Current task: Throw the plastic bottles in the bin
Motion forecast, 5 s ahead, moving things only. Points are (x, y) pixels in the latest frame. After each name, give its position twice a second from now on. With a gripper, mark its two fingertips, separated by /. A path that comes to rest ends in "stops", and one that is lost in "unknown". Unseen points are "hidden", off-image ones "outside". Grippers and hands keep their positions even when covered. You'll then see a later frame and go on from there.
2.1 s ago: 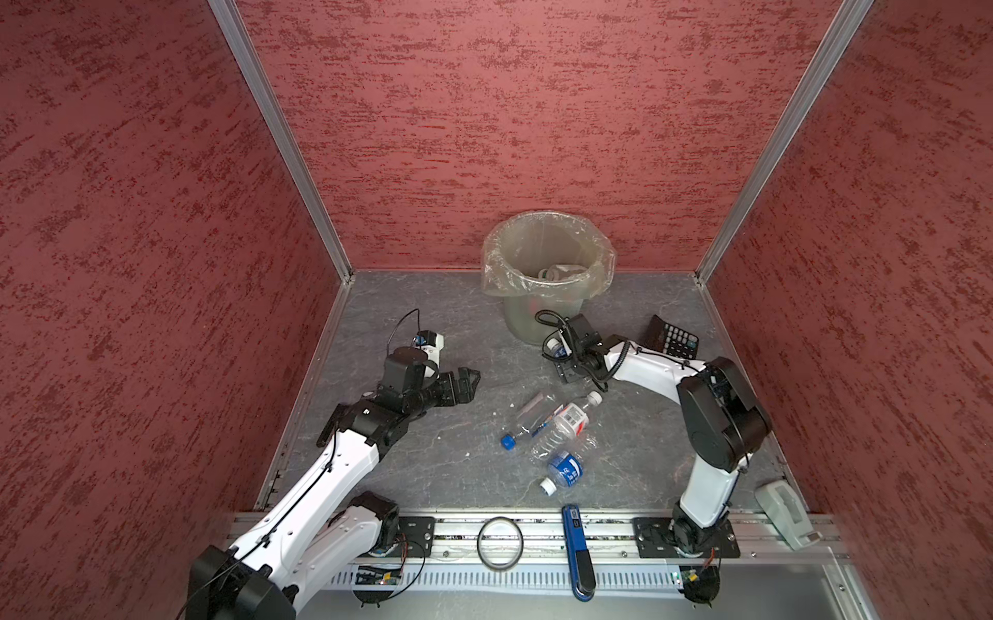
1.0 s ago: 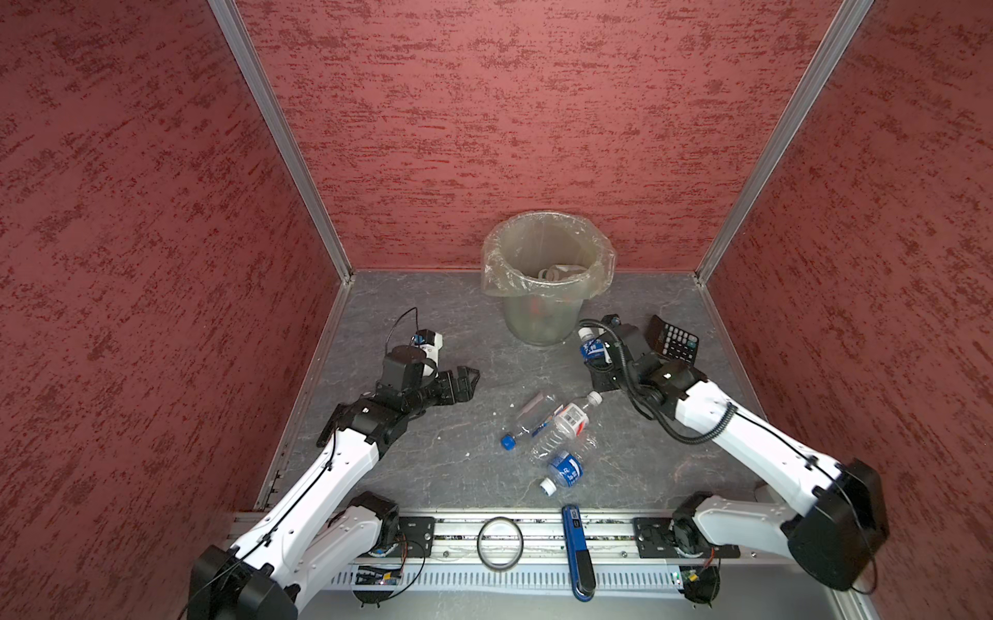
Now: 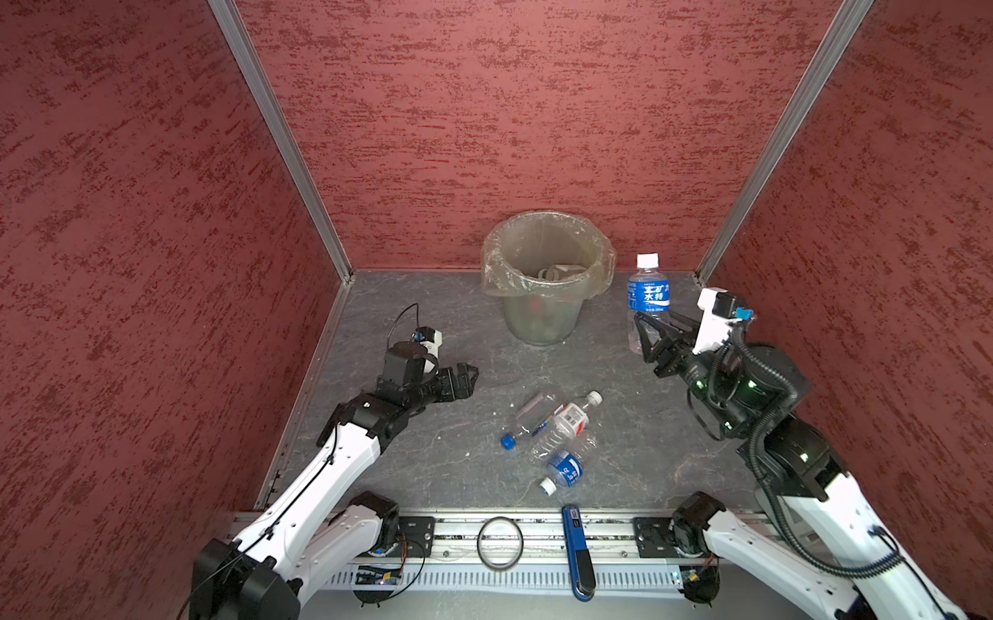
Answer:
blue-label bottle with white cap: (647, 307) (563, 208) (537, 281) stops
bottle with white and orange label: hidden hidden hidden hidden hidden (372, 426) (372, 426) hidden (397, 414) (403, 401) (421, 365)
robot's left gripper: (442, 375)/(477, 372) (442, 375)/(476, 372) (430, 378)/(466, 374) (388, 398)/(427, 379) (357, 420)/(394, 393) (352, 426)/(387, 398) (364, 432)/(395, 402) (388, 436)/(417, 407) (394, 422)/(414, 397) (402, 411)/(417, 395) (420, 382)/(439, 371)
robot's right gripper: (634, 315)/(658, 312) (560, 195)/(600, 195) (578, 196)/(623, 197) (602, 262)/(645, 264) (597, 287)/(637, 286) (604, 287)/(645, 285) (606, 288)/(647, 285) (607, 288)/(645, 286) (608, 288)/(644, 286) (598, 305)/(635, 303) (597, 340)/(635, 339)

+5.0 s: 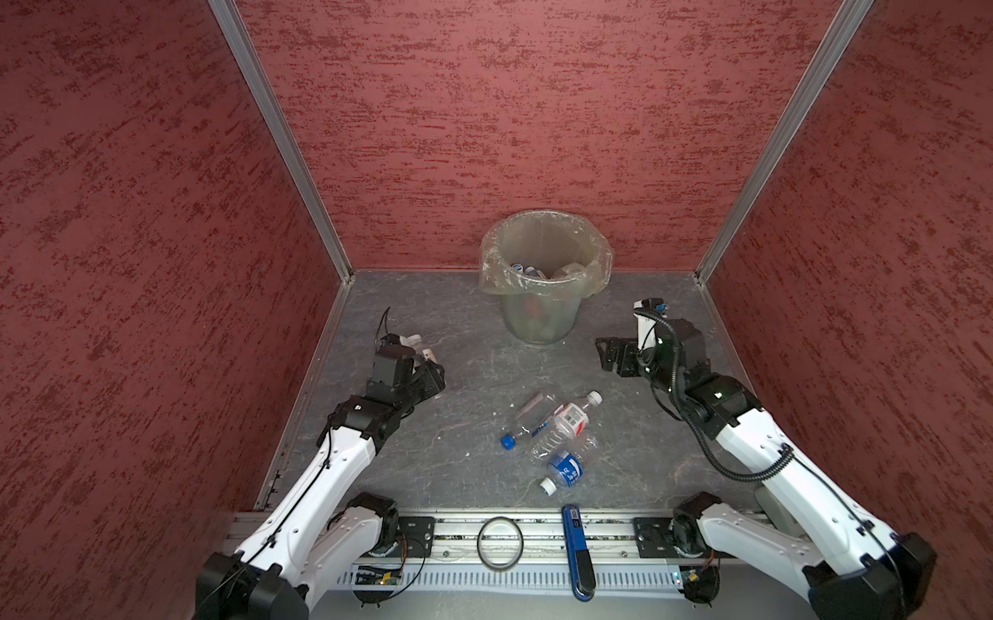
bottle with white and orange label: (422, 363) (453, 339) (503, 250) (535, 221) (547, 262) stops
blue-label bottle with white cap: (569, 463) (569, 463) (569, 463) (569, 463) (569, 463) (569, 463) (568, 463) (566, 462) (567, 463) (574, 460) (591, 455)
robot's left gripper: (422, 379)/(441, 369) (449, 351)/(472, 354) (489, 289)/(514, 296) (518, 196)/(556, 197) (505, 223)/(547, 234) (489, 327)/(525, 340) (481, 345)/(517, 357) (478, 351)/(514, 361) (477, 358)/(512, 366) stops
robot's right gripper: (597, 341)/(636, 341) (603, 349)/(642, 350) (605, 351)/(644, 353) (612, 351)/(652, 354) (606, 364)/(643, 369) (574, 410)/(608, 420) (562, 438)/(595, 457) (561, 437)/(587, 455) (559, 445)/(583, 458) (566, 442)/(587, 451) (583, 433)/(607, 443)

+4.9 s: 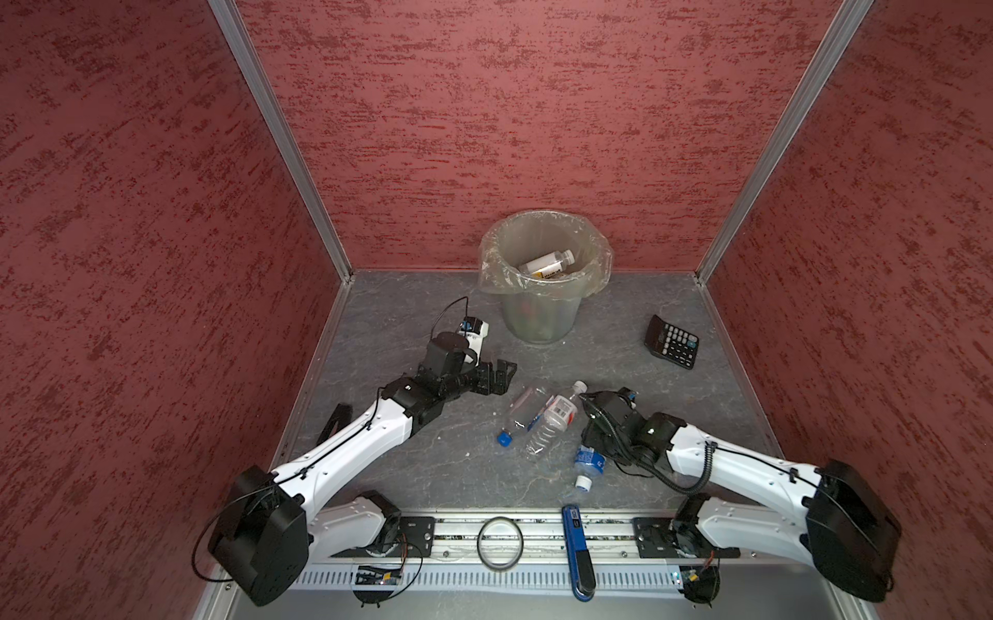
blue-label bottle with white cap: (591, 456) (592, 451) (608, 434) (639, 366) (644, 299) (563, 270) (529, 258) stops
robot's left gripper: (481, 360)/(515, 367) (481, 360)/(515, 367) (480, 362)/(514, 369) (480, 364)/(514, 369) (481, 387)/(515, 393) (480, 391)/(514, 398) (478, 399)/(512, 406) (499, 392)/(533, 403) (511, 397)/(544, 412) (512, 394)/(541, 409) (508, 399)/(534, 413)
robot's right gripper: (584, 434)/(607, 445) (582, 429)/(606, 438) (595, 409)/(616, 417) (622, 341)/(647, 346) (635, 280)/(662, 282) (585, 145)/(624, 156) (612, 186)/(652, 196) (626, 270)/(665, 278) (630, 319)/(668, 325) (631, 327)/(667, 332) (631, 330)/(666, 334)

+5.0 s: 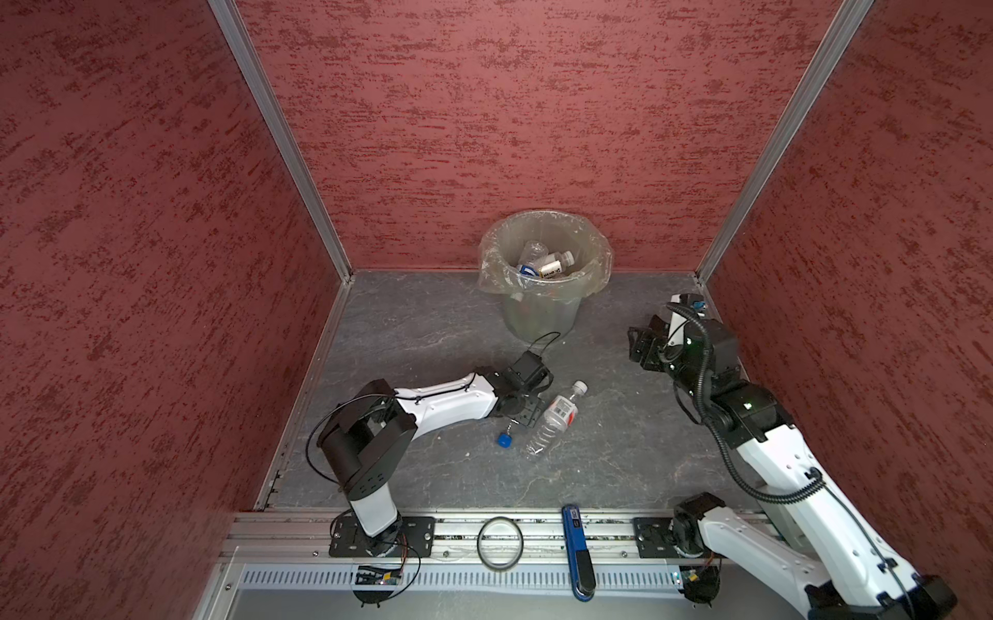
clear bottle with blue cap: (521, 414) (521, 414) (514, 402) (507, 390) (502, 369) (516, 318) (552, 208) (565, 254) stops
robot's left gripper: (508, 399)/(534, 413) (509, 398)/(533, 410) (512, 400)/(531, 409) (502, 375)/(522, 384) (489, 354)/(512, 364) (502, 319)/(528, 330) (532, 167)/(577, 175) (530, 208)/(575, 222) (505, 253)/(549, 270) (465, 313)/(507, 323) (447, 342)/(488, 347)
robot's right gripper: (631, 330)/(666, 334) (631, 330)/(666, 334) (631, 330)/(666, 334) (630, 334)/(665, 338) (623, 345)/(659, 349) (617, 358)/(653, 363) (618, 356)/(654, 360) (616, 356)/(652, 362) (581, 377)/(618, 380) (555, 397)/(591, 405) (540, 402)/(574, 412)

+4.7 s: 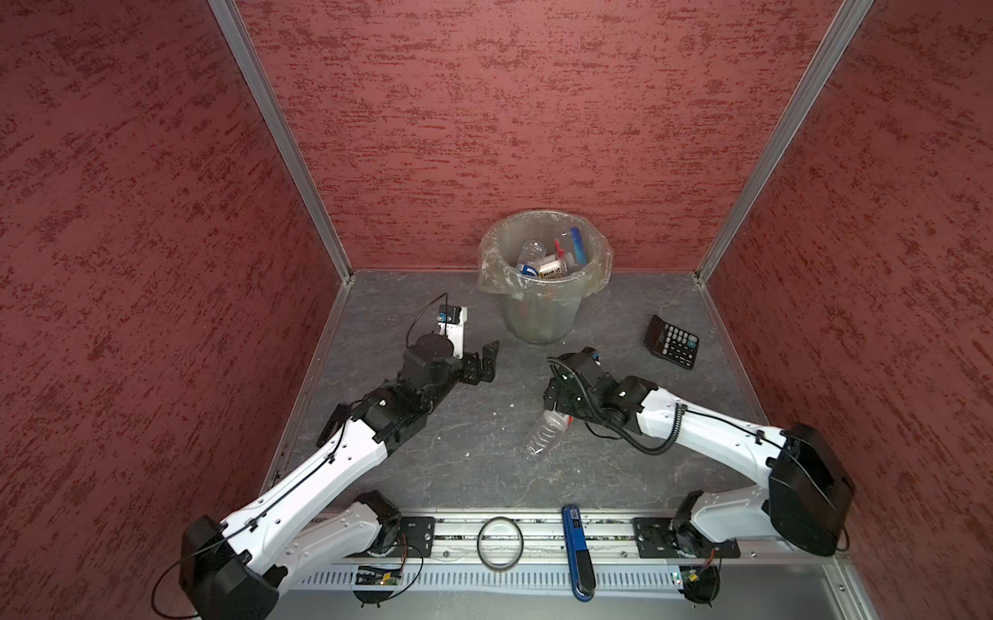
bottle with red and white label: (554, 420) (549, 419) (540, 417) (535, 419) (545, 409) (585, 346) (599, 285) (551, 255) (510, 250) stops
robot's left gripper: (456, 335)/(497, 343) (445, 349)/(485, 353) (440, 353)/(479, 356) (438, 356)/(478, 358) (440, 358)/(479, 360) (455, 371)/(493, 374) (470, 375)/(507, 381) (472, 377)/(509, 383) (468, 379)/(505, 385) (463, 367)/(501, 371) (416, 346)/(453, 338)
robot's right gripper: (545, 395)/(580, 405) (536, 408)/(570, 417) (525, 401)/(551, 400) (521, 418)/(550, 410) (532, 409)/(554, 403) (571, 355)/(596, 351) (600, 305)/(629, 301) (564, 150)/(608, 157) (579, 186)/(623, 190) (595, 226)/(640, 228) (637, 301)/(680, 310)

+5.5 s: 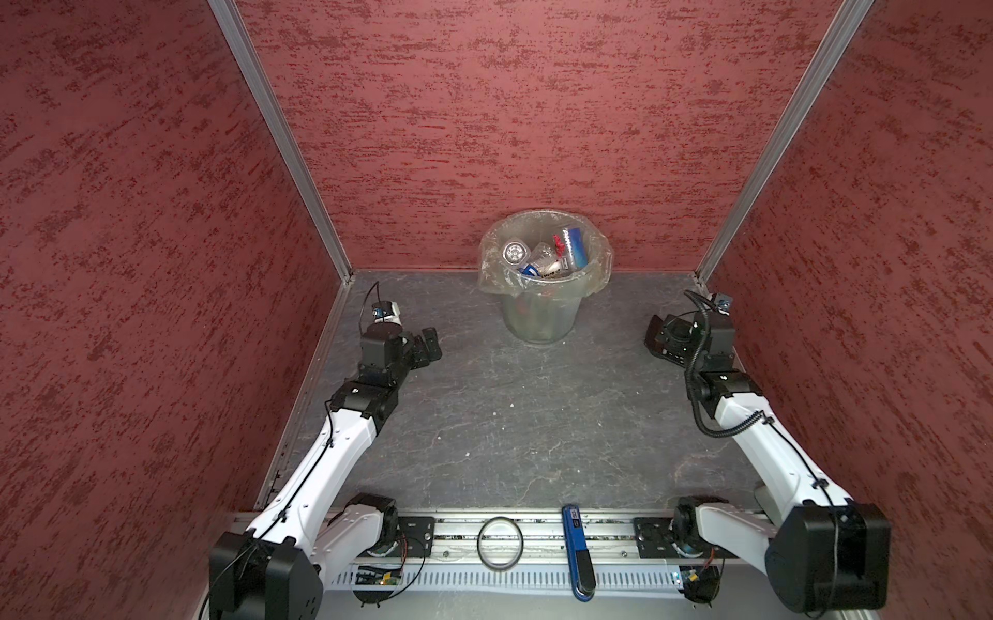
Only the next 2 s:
robot's left gripper: (395, 341)/(434, 331) (372, 346)/(411, 341) (391, 350)/(425, 350) (399, 346)/(433, 349) (399, 346)/(433, 349)
robot's right gripper: (669, 318)/(710, 333) (657, 341)/(697, 350) (649, 342)/(688, 349) stops

